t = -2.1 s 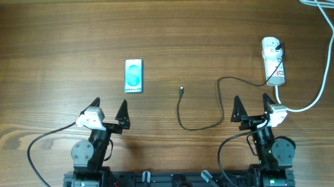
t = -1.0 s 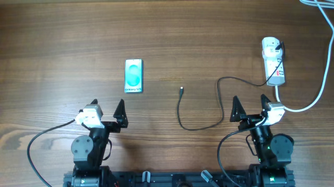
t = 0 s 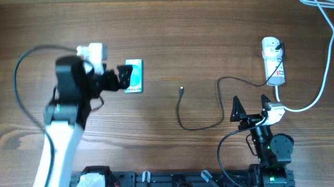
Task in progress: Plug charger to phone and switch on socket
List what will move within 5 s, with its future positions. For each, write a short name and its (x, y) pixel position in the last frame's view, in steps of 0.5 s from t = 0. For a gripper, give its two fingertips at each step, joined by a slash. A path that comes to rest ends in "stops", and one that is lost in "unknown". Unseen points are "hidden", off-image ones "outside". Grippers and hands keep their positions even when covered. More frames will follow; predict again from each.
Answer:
blue-screen Galaxy phone: (134, 76) (134, 76) (134, 76) (134, 76) (134, 76) (132, 69) (140, 63) (152, 65) (157, 65) (159, 64) (165, 65)
robot's left gripper: (107, 65)/(132, 67) (128, 67)/(150, 68) (125, 73)/(147, 74) (124, 73)/(146, 73) (126, 77)/(143, 76) (125, 74)/(142, 74) (130, 63)/(145, 57) (148, 70)/(160, 60) (151, 70)/(163, 59) (154, 69)/(164, 57) (167, 74)/(172, 56)
robot's right gripper: (236, 97)/(262, 95) (236, 97)/(262, 95) (236, 97)/(262, 95) (236, 97)/(262, 95) (236, 97)/(262, 95) (236, 97)/(262, 95) (236, 97)/(262, 95) (236, 97)/(262, 95) (228, 99)/(247, 98) (215, 79)/(233, 79) (211, 77)/(225, 87)

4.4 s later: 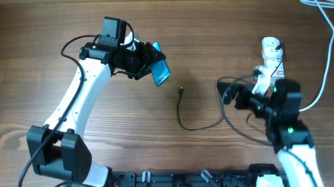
blue-screen Galaxy phone: (158, 64) (164, 65) (169, 66) (174, 67) (169, 67) (158, 69) (161, 73) (162, 74) (162, 74) (170, 54) (171, 47)
robot's left gripper: (153, 69)/(164, 58) (164, 73)/(171, 56) (172, 76)/(175, 56) (172, 76)/(175, 56) (169, 75)/(173, 56) (149, 77)/(153, 60) (152, 80)/(158, 64) (152, 80)/(158, 64) (151, 84)/(160, 59) (154, 61)/(167, 42) (164, 47)/(170, 40)
robot's right gripper: (218, 84)/(237, 85) (210, 77)/(224, 86) (212, 76)/(226, 87) (212, 76)/(227, 88) (213, 77)/(227, 88) (182, 72)/(197, 75) (160, 76)/(167, 77) (158, 76)/(163, 76) (161, 75)/(161, 75) (172, 55)/(172, 56) (172, 50)/(172, 51)

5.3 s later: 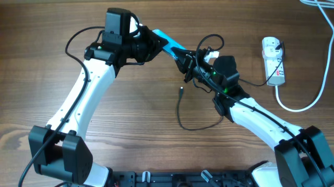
blue-screen Galaxy phone: (170, 45) (170, 44) (164, 48) (146, 53) (135, 46) stops
black charger cable: (220, 97) (220, 97) (220, 97) (220, 97) (220, 97) (219, 97) (218, 97) (218, 95) (218, 93) (218, 91) (218, 90)
robot's left gripper: (164, 45)/(167, 41) (162, 41)/(163, 40) (160, 43)/(160, 43) (145, 47)/(145, 47) (134, 41)/(134, 41) stops
robot's right gripper: (173, 49)/(172, 50) (173, 49)/(172, 49) (173, 45)/(170, 59) (179, 65)/(189, 74) (185, 63)/(196, 66) (180, 87)/(185, 88) (178, 91)/(183, 92) (183, 71)/(183, 71) (188, 77)/(190, 77) (185, 82)/(192, 83) (185, 82)/(186, 82)

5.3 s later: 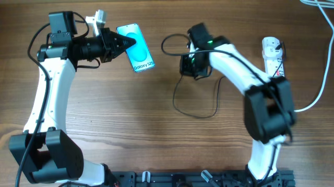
black charger cable: (218, 89) (214, 89) (207, 93) stops
robot's right gripper: (183, 73)/(183, 73) (175, 72)/(175, 72) (151, 89)/(151, 88) (147, 88)/(147, 88) (147, 87)/(147, 87) (147, 87)/(147, 87) (147, 88)/(147, 88) (148, 87)/(148, 87) (150, 87)/(150, 87) (149, 86)/(149, 86) (148, 83)/(148, 83)

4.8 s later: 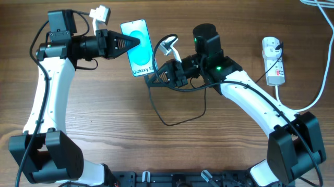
blue-screen Galaxy phone: (138, 48) (139, 49) (142, 66) (145, 74) (149, 78) (150, 80) stops
robot's left gripper: (139, 42)/(139, 42) (139, 43)/(139, 43) (139, 58)/(140, 58) (149, 70)/(149, 70) (150, 74)/(150, 74) (149, 76)/(152, 75) (145, 78)/(150, 76) (140, 79)/(148, 76) (137, 78)/(146, 75) (128, 66)/(140, 63) (107, 37)/(135, 34)
robot's right gripper: (148, 83)/(148, 83) (149, 80)/(149, 79) (159, 76)/(165, 76) (171, 78)/(181, 79) (172, 78)/(182, 79) (172, 79)/(183, 79) (172, 79)/(183, 79) (173, 79)/(184, 80) (173, 79)/(185, 79) (175, 80)/(185, 80) (226, 60)/(226, 60)

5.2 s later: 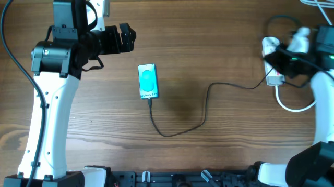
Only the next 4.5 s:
robot's right gripper: (265, 58)/(266, 58) (301, 55)/(301, 56) (290, 62)/(290, 62) (281, 60)/(281, 60) (279, 59)/(279, 60) (289, 61)/(289, 61) (284, 54)/(288, 56) (260, 66)/(280, 81) (244, 60)/(269, 61) (236, 80)/(267, 73)

